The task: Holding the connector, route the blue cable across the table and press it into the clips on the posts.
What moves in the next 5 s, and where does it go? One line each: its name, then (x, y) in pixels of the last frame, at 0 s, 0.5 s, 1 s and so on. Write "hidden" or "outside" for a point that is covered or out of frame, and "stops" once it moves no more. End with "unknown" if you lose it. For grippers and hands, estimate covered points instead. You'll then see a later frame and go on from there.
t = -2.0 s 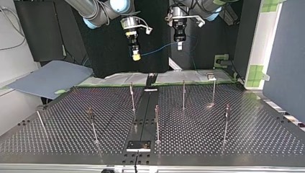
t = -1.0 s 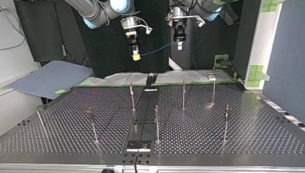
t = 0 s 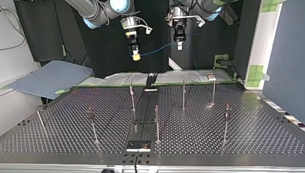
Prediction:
blue cable with connector: (184, 48) (184, 48) (184, 48) (183, 48) (183, 46) (184, 45) (185, 50) (187, 54) (191, 59) (197, 66) (202, 74)
robot's left gripper: (180, 49) (180, 49) (180, 49) (180, 49) (181, 41) (186, 37) (182, 44) (187, 56) (198, 63) (213, 70) (225, 82)
robot's right gripper: (137, 57) (137, 57) (137, 57) (137, 57) (138, 55) (137, 50) (145, 53) (150, 66) (156, 77) (159, 82) (166, 85)

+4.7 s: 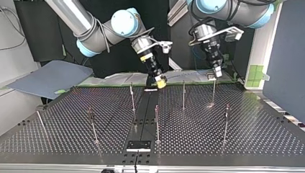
blue cable with connector: (198, 70) (204, 77) (211, 84) (217, 92) (219, 96) (219, 99) (219, 97) (217, 93) (216, 92) (218, 95) (219, 98)
robot's left gripper: (220, 76) (224, 85) (235, 96) (247, 104) (247, 115) (249, 117) (250, 118) (242, 108) (240, 108) (246, 115) (246, 123)
robot's right gripper: (162, 83) (169, 88) (176, 95) (179, 103) (184, 108) (184, 110) (184, 111) (185, 110) (184, 109) (183, 111) (183, 115)

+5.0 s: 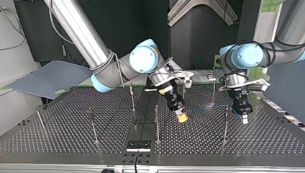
blue cable with connector: (219, 98) (219, 99) (218, 100) (214, 100) (210, 99) (207, 98) (205, 98) (205, 100) (206, 102) stops
robot's left gripper: (246, 123) (249, 125) (246, 120) (240, 114) (235, 104) (231, 95) (226, 88) (215, 93) (201, 104) (201, 104) (202, 110)
robot's right gripper: (183, 115) (178, 121) (181, 115) (174, 107) (167, 107) (161, 107) (160, 107) (159, 107) (156, 109) (152, 111) (152, 111)

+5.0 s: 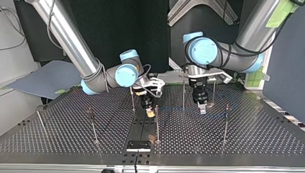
blue cable with connector: (206, 104) (206, 105) (206, 106) (206, 107) (206, 103) (205, 96) (204, 92) (203, 90) (202, 87) (201, 88) (200, 89)
robot's left gripper: (202, 110) (207, 117) (207, 124) (206, 122) (207, 116) (205, 106) (201, 93) (198, 84) (196, 77) (194, 84) (196, 90)
robot's right gripper: (152, 111) (152, 111) (152, 111) (152, 111) (153, 110) (153, 99) (156, 91) (159, 88) (158, 91) (156, 92) (154, 94)

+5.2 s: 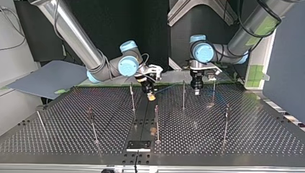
blue cable with connector: (199, 90) (198, 93) (197, 93) (197, 90) (197, 89) (196, 88) (196, 89) (194, 89) stops
robot's left gripper: (197, 94) (199, 99) (200, 97) (197, 92) (196, 86) (190, 78) (181, 81) (169, 83) (169, 93) (168, 94) (167, 95)
robot's right gripper: (152, 95) (148, 98) (146, 99) (146, 99) (146, 99) (145, 99) (141, 102) (137, 98) stops

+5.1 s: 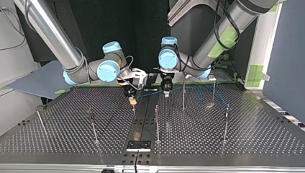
blue cable with connector: (193, 89) (193, 89) (192, 90) (190, 93) (188, 96) (190, 100) (192, 103) (196, 106) (197, 107) (197, 107) (194, 109)
robot's left gripper: (166, 95) (168, 95) (169, 98) (170, 102) (172, 106) (171, 110) (174, 118) (175, 125) (180, 129) (177, 124) (171, 111)
robot's right gripper: (135, 99) (135, 99) (132, 105) (126, 110) (120, 113) (124, 112) (125, 115) (120, 117) (116, 121) (116, 122) (117, 116)

